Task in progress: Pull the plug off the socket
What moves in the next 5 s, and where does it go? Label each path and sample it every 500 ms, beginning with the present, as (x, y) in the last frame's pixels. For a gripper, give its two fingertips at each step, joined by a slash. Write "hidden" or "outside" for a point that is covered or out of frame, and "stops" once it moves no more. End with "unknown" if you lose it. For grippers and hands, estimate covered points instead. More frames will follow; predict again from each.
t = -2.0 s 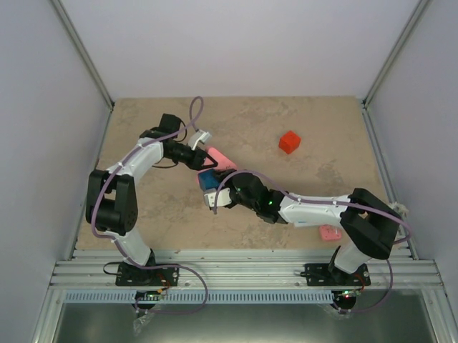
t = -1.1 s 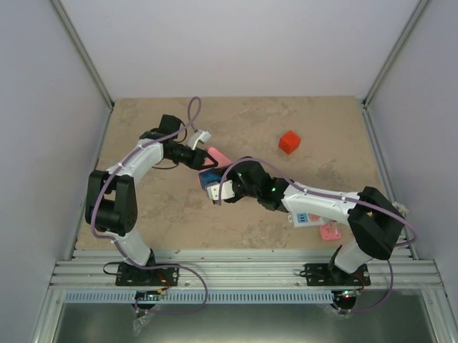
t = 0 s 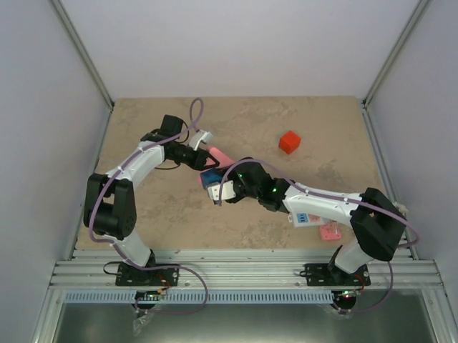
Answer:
pink triangular socket: (215, 164) (216, 164) (216, 164) (216, 164) (215, 164) (214, 163) (215, 163) (215, 162) (215, 162) (207, 159) (204, 157)
blue cube plug: (211, 179) (211, 179) (211, 179) (211, 179) (211, 178) (209, 178) (211, 178) (211, 177) (210, 177) (219, 180) (229, 169)
robot's left gripper: (213, 162)/(217, 164) (214, 162)/(218, 164) (211, 162)/(215, 164) (214, 163)/(217, 165) (214, 162)/(217, 164) (212, 161)/(216, 163) (213, 161)/(217, 163) (213, 160)/(217, 161) (212, 160)/(216, 162) (208, 156)/(213, 159) (203, 154)/(207, 156)
robot's right gripper: (220, 187)/(216, 171) (220, 188)/(216, 171) (215, 189)/(211, 173) (220, 188)/(217, 171) (219, 188)/(215, 172) (218, 187)/(214, 170) (220, 187)/(217, 170) (220, 186)/(216, 170) (220, 185)/(215, 169) (226, 187)/(222, 172) (234, 185)/(230, 168)

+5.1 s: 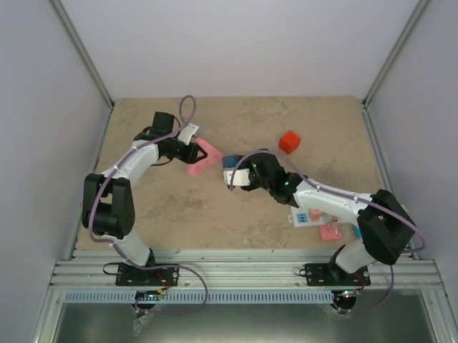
pink triangular socket: (203, 157) (200, 155) (200, 155) (200, 155) (200, 154) (200, 154) (197, 154) (168, 142) (153, 139) (146, 137) (144, 137)
blue cube plug: (232, 164) (255, 144) hidden hidden hidden hidden (260, 139) stops
robot's left gripper: (201, 153)/(206, 155) (198, 151)/(203, 153) (198, 150)/(203, 153) (198, 150)/(203, 152) (198, 150)/(203, 152) (198, 150)/(203, 152) (195, 150)/(200, 152) (167, 137)/(172, 137) (147, 138)/(152, 136) (141, 135)/(145, 132) (137, 139)/(143, 133)
robot's right gripper: (238, 174)/(237, 157) (256, 154)/(258, 139) (264, 142)/(268, 128) (264, 142)/(268, 129) (261, 144)/(268, 129) (258, 150)/(267, 128) (253, 147)/(265, 124) (259, 163)/(270, 139) stops

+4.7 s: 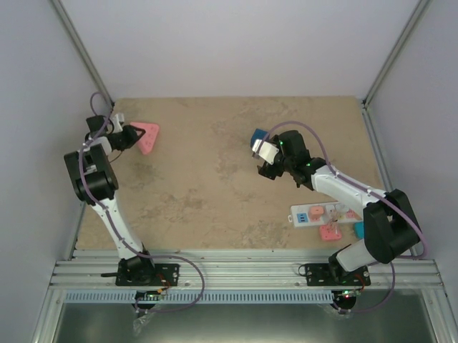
white power strip: (334, 213) (334, 213) (334, 213) (334, 213) (334, 213) (331, 212) (313, 206) (290, 199) (254, 192) (249, 191) (249, 191)
teal square plug: (365, 229) (365, 229) (365, 229) (365, 229) (365, 229) (362, 228) (343, 222) (320, 214) (284, 205) (278, 204) (278, 204)
robot's left gripper: (140, 135)/(144, 132) (135, 141)/(142, 134) (130, 144)/(141, 133) (125, 152)/(139, 140) (118, 156)/(134, 144) (111, 147)/(130, 136) (120, 147)/(140, 140) (136, 145)/(154, 146) (135, 140)/(155, 148) (148, 147)/(166, 161) (187, 166)/(198, 188)
robot's right gripper: (259, 166)/(270, 142) (259, 166)/(270, 142) (261, 163)/(272, 139) (278, 168)/(287, 142) (297, 209)/(295, 182) (302, 230)/(298, 204) (301, 226)/(297, 205) (256, 215)/(252, 195) (220, 208)/(216, 187) (220, 200)/(216, 174) (266, 185)/(269, 157)

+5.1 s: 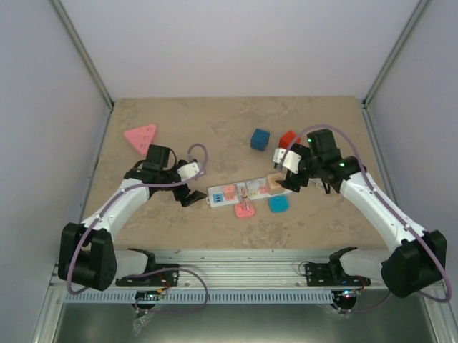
robot's left gripper: (196, 173)/(205, 196) (206, 182)/(213, 205) (212, 183)/(217, 205) (215, 186)/(219, 208) (215, 188)/(219, 206) (217, 187)/(221, 204) (214, 189)/(216, 203) (214, 190)/(215, 201) (214, 188)/(215, 198) stops
robot's right gripper: (277, 182)/(283, 154) (286, 175)/(298, 149) (289, 173)/(301, 148) (288, 175)/(300, 149) (289, 178)/(299, 151) (292, 195)/(295, 168) (295, 205)/(296, 181) (293, 205)/(293, 186) (290, 207)/(290, 190) (288, 204)/(289, 194) (288, 203)/(288, 194)

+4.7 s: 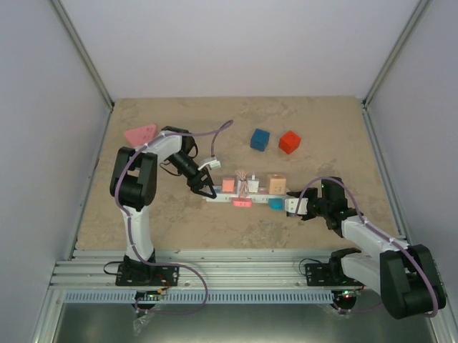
white power strip: (248, 194) (246, 196) (246, 197) (246, 193) (245, 191) (245, 191) (244, 194) (239, 197) (233, 200) (229, 201) (229, 202)
teal square plug: (278, 204) (275, 205) (275, 204) (274, 195) (273, 190) (273, 189) (271, 187) (265, 187) (258, 189) (254, 190) (253, 191)
robot's left gripper: (214, 189)/(215, 197) (214, 185)/(216, 195) (210, 174)/(213, 191) (207, 178)/(207, 201) (210, 184)/(210, 203) (211, 189)/(211, 199) (210, 192)/(210, 201) (204, 199)/(205, 207) (196, 203)/(198, 212) (193, 206)/(195, 214) (193, 206)/(195, 214)
robot's right gripper: (288, 202)/(288, 194) (287, 204)/(288, 195) (287, 203)/(287, 195) (286, 199)/(286, 190) (285, 196)/(285, 188) (284, 197)/(284, 189) (285, 198)/(284, 182) (281, 192)/(279, 171) (254, 196)/(250, 176) (255, 197)/(252, 185) (254, 194)/(252, 187)

